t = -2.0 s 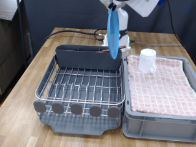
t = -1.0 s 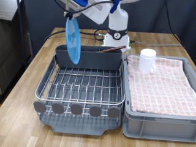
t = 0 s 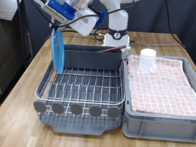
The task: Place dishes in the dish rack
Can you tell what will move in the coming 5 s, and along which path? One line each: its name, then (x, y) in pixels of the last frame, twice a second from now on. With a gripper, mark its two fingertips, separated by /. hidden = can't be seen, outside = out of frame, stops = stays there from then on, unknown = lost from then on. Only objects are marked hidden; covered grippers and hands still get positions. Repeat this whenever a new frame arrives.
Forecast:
blue plate: (58, 51) (55, 58) (54, 65) (55, 69) (56, 73) (55, 76) stops
brown wooden utensil: (109, 50) (109, 50) (109, 50) (109, 50) (109, 50) (109, 50) (108, 49) (108, 49) (107, 49) (105, 48) (105, 48)
gripper: (52, 28)/(53, 29) (49, 38)/(49, 39) (48, 47)/(49, 47) (49, 52)/(50, 52) (50, 54)/(51, 55) (47, 54)/(53, 57) (41, 51)/(60, 59) (41, 38)/(64, 45) (41, 22)/(66, 29) (63, 24)/(87, 28) (81, 23)/(105, 27)

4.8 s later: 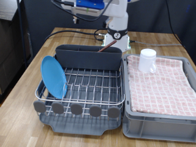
gripper: (78, 23)/(102, 27) (91, 22)/(114, 26) (119, 18)/(142, 22) (149, 16)/(171, 18) (151, 17)/(174, 19) (157, 23)/(178, 24) (156, 37)/(175, 37) (155, 43)/(173, 42) (154, 57)/(171, 55) (152, 61)/(169, 59) (149, 64)/(165, 61)

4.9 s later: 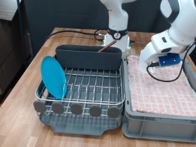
white mug: (148, 61) (148, 61) (148, 61) (148, 61) (148, 60) (149, 54) (148, 51) (143, 55) (136, 61) (131, 64) (126, 69)
gripper: (149, 63)/(166, 60) (147, 66)/(164, 63) (145, 67)/(161, 64) (149, 67)/(156, 66) (153, 66)/(154, 66) (154, 60)/(156, 59) (153, 55)/(154, 55) (149, 58)/(151, 59) (132, 65)/(134, 66) (131, 67)/(133, 68) (127, 70)/(129, 70)

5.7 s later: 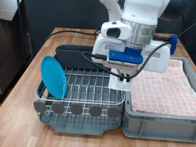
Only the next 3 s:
white mug: (121, 78) (119, 87) (116, 100) (115, 109) (114, 118) (113, 120) (113, 120)
gripper: (122, 81)/(124, 81) (119, 90)/(122, 90) (117, 101)/(119, 101) (115, 111)/(118, 111) (115, 115)/(118, 115) (110, 114)/(125, 115) (106, 102)/(134, 103)

